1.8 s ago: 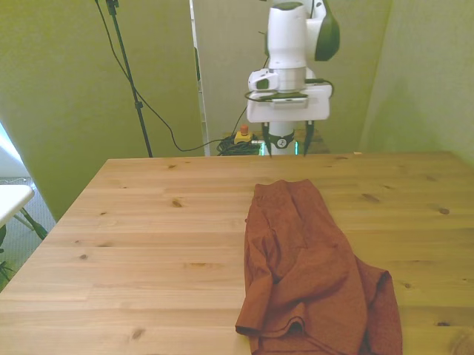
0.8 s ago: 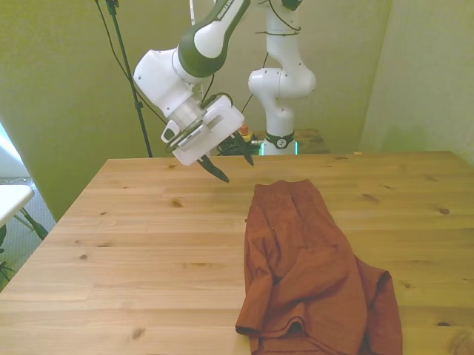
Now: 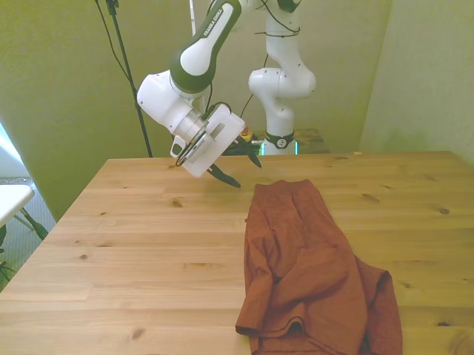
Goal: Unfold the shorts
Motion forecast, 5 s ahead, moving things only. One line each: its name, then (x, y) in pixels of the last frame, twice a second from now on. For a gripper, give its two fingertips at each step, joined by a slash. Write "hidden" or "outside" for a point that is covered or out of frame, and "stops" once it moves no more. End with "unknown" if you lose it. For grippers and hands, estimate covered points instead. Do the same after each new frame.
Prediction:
rust-red shorts: (314, 277) (314, 277) (314, 277) (314, 277) (314, 276) (316, 275) (318, 274) (320, 272) stops
gripper: (238, 184)/(257, 166) (250, 196)/(269, 176) (261, 195)/(280, 175) (266, 190)/(277, 179) (271, 185)/(273, 182) (299, 174)/(299, 174) (335, 175)/(335, 175) (359, 177)/(359, 177) (359, 180)/(368, 170) (374, 179)/(390, 158) (378, 188)/(401, 163)

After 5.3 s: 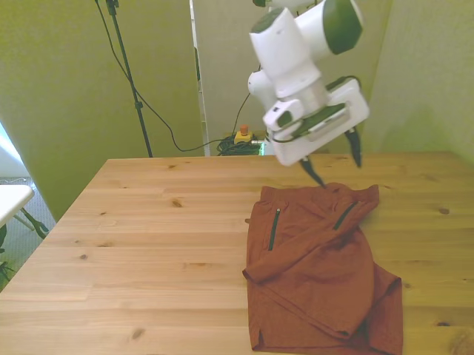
gripper: (318, 186)/(351, 168) (224, 214)/(261, 212) (223, 250)/(258, 260) (241, 263)/(276, 274) (241, 267)/(276, 278) (250, 270)/(271, 276) (252, 269)/(256, 270) (256, 267)/(256, 267) (259, 264)/(259, 264) (305, 271)/(305, 271) (399, 290)/(399, 290)

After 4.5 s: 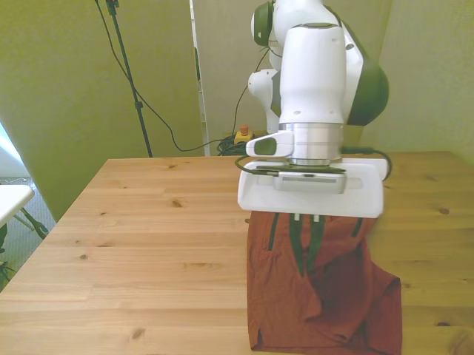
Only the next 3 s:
rust-red shorts: (321, 271) (324, 271) (334, 271) (342, 271) stops
gripper: (305, 271)/(305, 271) (399, 290)/(399, 290) (450, 278)/(450, 278) outside outside (447, 231)/outside (438, 220)/outside

